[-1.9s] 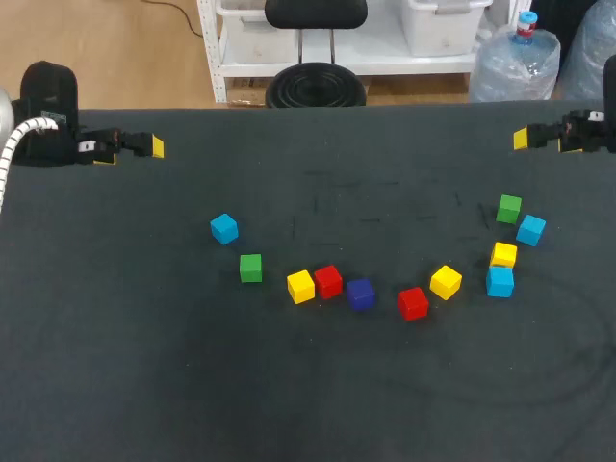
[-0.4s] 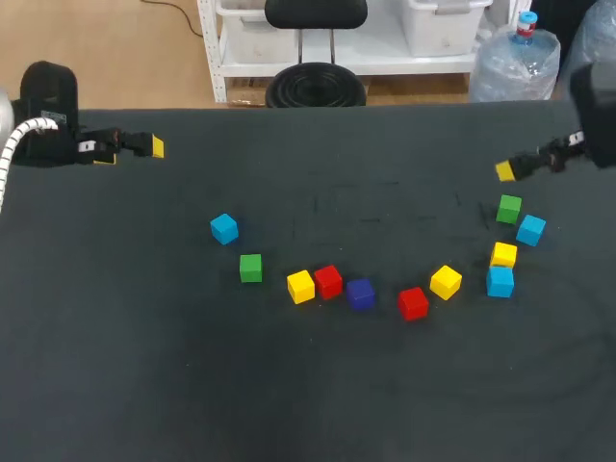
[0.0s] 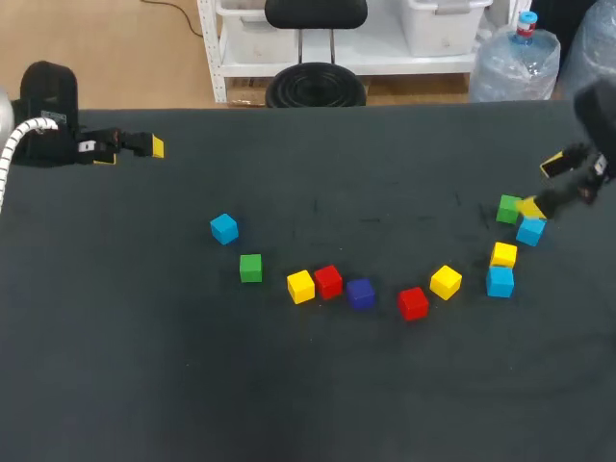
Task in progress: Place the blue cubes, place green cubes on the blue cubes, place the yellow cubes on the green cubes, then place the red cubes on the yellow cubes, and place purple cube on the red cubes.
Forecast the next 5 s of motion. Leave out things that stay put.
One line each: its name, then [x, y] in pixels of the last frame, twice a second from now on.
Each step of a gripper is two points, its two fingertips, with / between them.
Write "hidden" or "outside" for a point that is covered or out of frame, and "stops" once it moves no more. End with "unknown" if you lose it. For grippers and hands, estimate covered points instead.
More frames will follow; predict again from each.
light blue cube: [500, 282] [500, 282] [500, 282] [500, 282] [500, 282] [500, 282] [500, 282] [500, 282] [497, 276] [493, 265] [475, 250]
yellow cube: [503, 257] [503, 257] [503, 257] [503, 257] [505, 257] [511, 258] [523, 259] stops
robot's right gripper: [525, 212]/[546, 175] [540, 269]/[536, 222] [526, 293]/[517, 247] [498, 308]/[490, 262] [489, 304]/[482, 260] [497, 303]/[491, 260] [507, 304]/[501, 262] [509, 298]/[504, 258] [508, 285]/[505, 271] [505, 276]/[503, 262] [490, 240]/[487, 227]

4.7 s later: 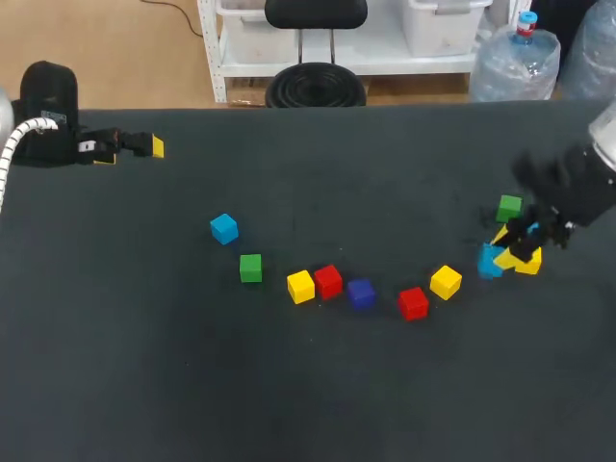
light blue cube: [492, 261] [463, 242] [435, 223] [392, 218] [365, 223] [344, 222] [329, 227] [328, 228] stops
robot's right gripper: [499, 261]/[497, 248] [479, 232]/[476, 220] [441, 224]/[438, 211] [397, 220]/[396, 207] [373, 225]/[371, 211] [347, 224]/[345, 210] [335, 229]/[333, 216] [331, 233]/[329, 219] stops

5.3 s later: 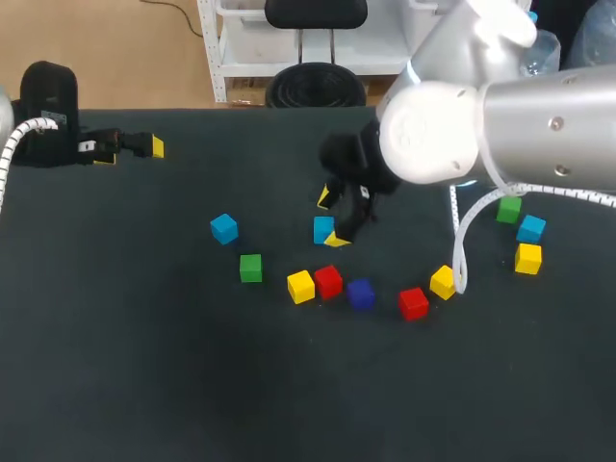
robot's right gripper: [330, 242]/[324, 208] [341, 226]/[336, 186] [369, 209]/[370, 169] [435, 210]/[441, 171] [481, 217]/[500, 181] [519, 223]/[542, 187] [527, 232]/[551, 196] [534, 231]/[556, 195] [521, 235]/[541, 200] [530, 243]/[548, 208] [536, 253]/[550, 216]

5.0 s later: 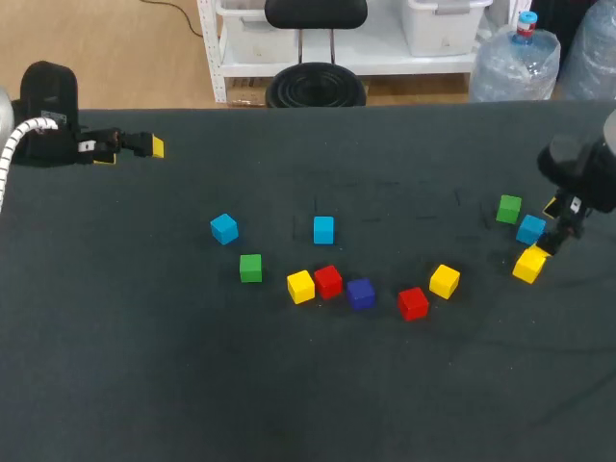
light blue cube: [530, 230] [530, 231] [528, 228] [514, 223] [492, 216] [471, 209] [458, 203] [435, 208] [412, 214] [384, 222] [359, 228]
yellow cube: [529, 267] [529, 267] [529, 267] [529, 267] [529, 267] [529, 267] [529, 267] [529, 267] [527, 266] [512, 263] [499, 260]
robot's right gripper: [536, 253]/[550, 216] [534, 241]/[541, 221] [533, 237]/[538, 224] [520, 229]/[523, 216] [491, 220]/[492, 206] [473, 215]/[474, 202] [465, 209]/[466, 196] [446, 213]/[446, 199] [414, 220]/[413, 206] [379, 228]/[379, 214] [365, 235]/[364, 221]

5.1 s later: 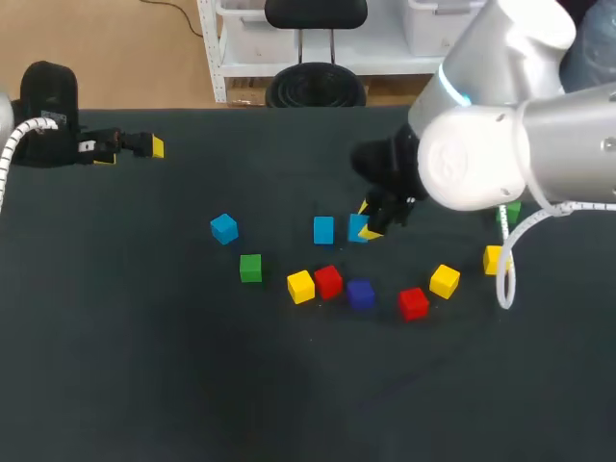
yellow cube: [498, 260] [495, 260] [492, 259] [486, 259] stops
robot's right gripper: [365, 235]/[364, 220] [361, 237]/[360, 222] [358, 236]/[357, 222] [353, 237]/[352, 223] [354, 239]/[353, 224] [355, 238]/[354, 224] [356, 238]/[355, 224] [357, 239]/[355, 222] [357, 246]/[354, 214] [356, 235]/[355, 221] [356, 236]/[355, 221]

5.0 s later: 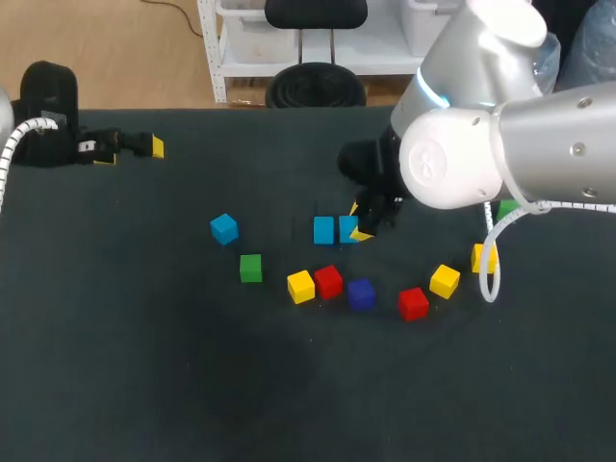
robot's left gripper: [113, 157]/[158, 152] [113, 157]/[158, 152] [113, 157]/[158, 152] [113, 157]/[158, 152] [113, 157]/[158, 152] [113, 157]/[158, 152] [113, 157]/[158, 152] [115, 155]/[158, 160] [138, 158]/[175, 182] [170, 175]/[209, 202] [187, 196]/[224, 227]
robot's right gripper: [356, 236]/[355, 221] [359, 244]/[357, 210] [377, 220]/[384, 181] [410, 203]/[427, 167] [453, 194]/[473, 156] [504, 186]/[528, 147] [519, 188]/[545, 149] stops

